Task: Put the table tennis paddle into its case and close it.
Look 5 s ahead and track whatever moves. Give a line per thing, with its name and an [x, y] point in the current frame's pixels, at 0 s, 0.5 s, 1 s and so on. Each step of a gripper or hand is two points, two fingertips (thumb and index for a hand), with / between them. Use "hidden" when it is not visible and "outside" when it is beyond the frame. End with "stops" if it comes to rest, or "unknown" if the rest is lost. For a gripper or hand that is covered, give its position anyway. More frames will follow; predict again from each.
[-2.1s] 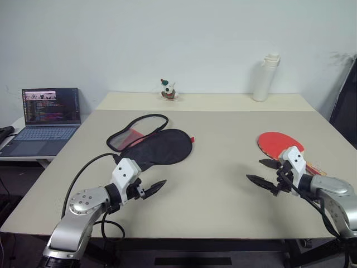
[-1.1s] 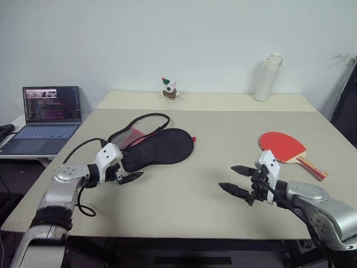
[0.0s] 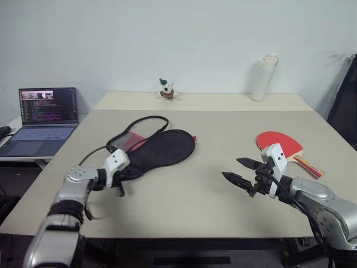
black and red paddle case: [151, 145] [174, 150] [189, 153] [193, 154] [192, 154] [190, 153] [197, 157] [213, 161] [220, 161] [222, 156] [222, 157]
green plush zipper charm: hidden [176, 138] [178, 139] [178, 139] [177, 139] [175, 139] [178, 140] [187, 143] [193, 145] stops
left gripper: [143, 174]/[141, 170] [164, 179]/[160, 172] [171, 184]/[166, 172] [155, 175]/[149, 163] [155, 174]/[149, 162] [157, 175]/[150, 162] [161, 178]/[154, 165] [165, 180]/[157, 167] [167, 182]/[161, 167] [168, 183]/[162, 169] [174, 177]/[168, 163]
right gripper: [222, 173]/[236, 159] [224, 175]/[238, 163] [226, 180]/[240, 169] [207, 178]/[221, 173] [190, 179]/[200, 175] [187, 175]/[192, 174] [209, 178]/[212, 176] [235, 178]/[238, 175] [248, 178]/[250, 175] [254, 169]/[256, 166] [268, 164]/[277, 160]

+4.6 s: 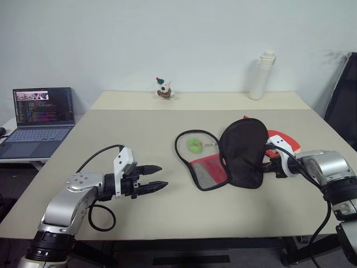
black and red paddle case: [223, 155] [222, 157] [222, 159] [220, 159] [220, 159] [218, 160] [216, 163] [216, 165] [215, 165] [213, 164] [211, 164]
red table tennis paddle: [284, 151] [284, 151] [284, 151] [284, 151] [285, 150] [288, 152] [290, 162] [292, 169] [289, 163] [282, 148] [258, 141]
left gripper: [168, 183]/[162, 169] [176, 176]/[169, 161] [183, 169]/[177, 154] [185, 169]/[179, 153] [183, 168]/[177, 152] [184, 168]/[178, 152] [188, 169]/[183, 153] [191, 170]/[186, 154] [188, 170]/[183, 154] [182, 170]/[176, 155] [177, 171]/[171, 156]
right gripper: [254, 168]/[257, 165] [272, 163]/[282, 159] [289, 159]/[307, 152] [295, 164]/[309, 152] [297, 169]/[308, 162] [302, 173]/[312, 168] [305, 186]/[316, 182] [301, 192]/[314, 187] [288, 180]/[303, 174] [283, 165]/[295, 162] [258, 157]/[269, 155]

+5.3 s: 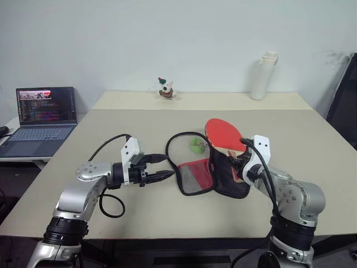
black and red paddle case: [211, 164] [211, 164] [211, 164] [212, 164] [213, 164] [213, 164] [216, 164] [228, 160] [237, 159] [238, 161] [239, 164]
red table tennis paddle: [228, 143] [230, 154] [231, 155] [234, 157] [234, 157] [234, 157] [239, 157] stops
left gripper: [175, 172]/[168, 157] [175, 174]/[169, 159] [175, 174]/[169, 159] [175, 174]/[169, 159] [170, 172]/[163, 158] [163, 164]/[160, 160] [174, 163]/[172, 161] [201, 151]/[200, 148] [217, 144]/[216, 142] [200, 150]/[199, 148] [182, 155]/[181, 154]
right gripper: [227, 159]/[237, 157] [230, 169]/[239, 167] [230, 170]/[239, 168] [229, 167]/[242, 165] [222, 167]/[237, 161] [225, 176]/[236, 161] [227, 179]/[238, 162] [255, 178]/[268, 163] [274, 171]/[290, 160] [263, 165]/[279, 159] [253, 165]/[269, 162]

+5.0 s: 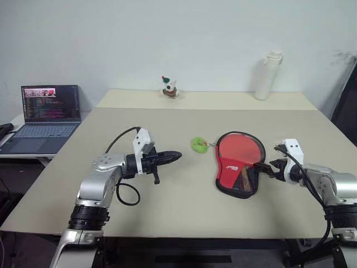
black and red paddle case: [239, 164] [236, 164] [230, 164] [216, 169] [210, 180] [216, 193] [217, 193] stops
red table tennis paddle: [240, 157] [237, 157] [230, 158] [216, 163] [211, 173] [216, 184] [217, 184] stops
green plush zipper charm: [199, 145] [196, 146] [191, 147] [181, 152] [175, 155] [178, 156] [179, 156] [180, 156] stops
left gripper: [182, 155]/[181, 154] [182, 155]/[181, 153] [179, 162]/[178, 160] [175, 176]/[174, 174] [172, 189]/[170, 186] [171, 193]/[169, 190] [170, 190]/[168, 187] [169, 175]/[162, 168] [169, 159]/[156, 148] [178, 157]/[165, 148] [181, 161]/[174, 155]
right gripper: [253, 165]/[269, 162] [245, 169]/[253, 166] [237, 171]/[239, 169] [224, 176]/[226, 173] [218, 186]/[221, 184] [225, 199]/[227, 197] [224, 197]/[228, 194] [216, 185]/[223, 178] [207, 174]/[218, 162] [203, 172]/[216, 160] [202, 174]/[216, 162]

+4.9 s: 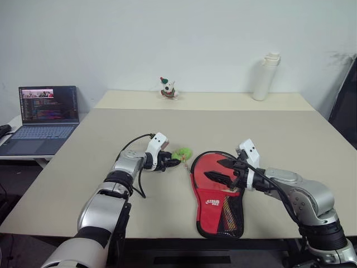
green plush zipper charm: [182, 156] [184, 155] [190, 149] [196, 143] [209, 143] [223, 142] [234, 143] [231, 145] [229, 147] stops
left gripper: [181, 161]/[172, 154] [181, 160]/[179, 157] [187, 153]/[184, 150] [192, 146]/[190, 143] [206, 144]/[204, 142] [221, 143]/[219, 141] [232, 145]/[230, 142] [228, 143]/[224, 137] [223, 141]/[217, 132] [214, 163]/[209, 151] [212, 181]/[209, 168]
right gripper: [204, 173]/[217, 161] [196, 176]/[210, 164] [200, 181]/[214, 168] [203, 185]/[218, 173] [201, 187]/[216, 175] [200, 191]/[215, 178] [200, 192]/[215, 179] [203, 193]/[217, 179] [206, 193]/[219, 179] [235, 184]/[248, 171] [238, 157]/[251, 148]
human hand on the left: outside outside outside outside outside [0, 100]/[2, 97] [0, 108]/[13, 103] outside outside outside outside

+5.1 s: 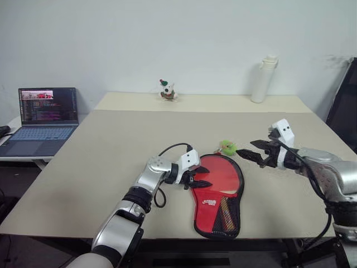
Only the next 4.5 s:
red table tennis paddle: [218, 186] [218, 186] [219, 187] [219, 187] [221, 187] [225, 189] [225, 189] [225, 189] [222, 188] [218, 187]
green plush zipper charm: [228, 147] [229, 148] [231, 145] [233, 143] [242, 141] [260, 160] [260, 204] [259, 247] [250, 255] [242, 256]
left gripper: [213, 184]/[210, 171] [213, 182]/[210, 169] [215, 182]/[211, 169] [217, 182]/[213, 169] [221, 186]/[219, 174] [227, 191]/[225, 178] [228, 190]/[225, 177] [230, 189]/[226, 177] [221, 186]/[217, 174] [205, 183]/[202, 171]
right gripper: [236, 151]/[250, 142] [223, 144]/[237, 138] [227, 146]/[236, 141] [230, 147]/[235, 143] [241, 149]/[244, 145] [262, 167]/[264, 163] [264, 212]/[267, 209] [266, 257]/[269, 254] [257, 235]/[262, 228] [250, 184]/[258, 172]

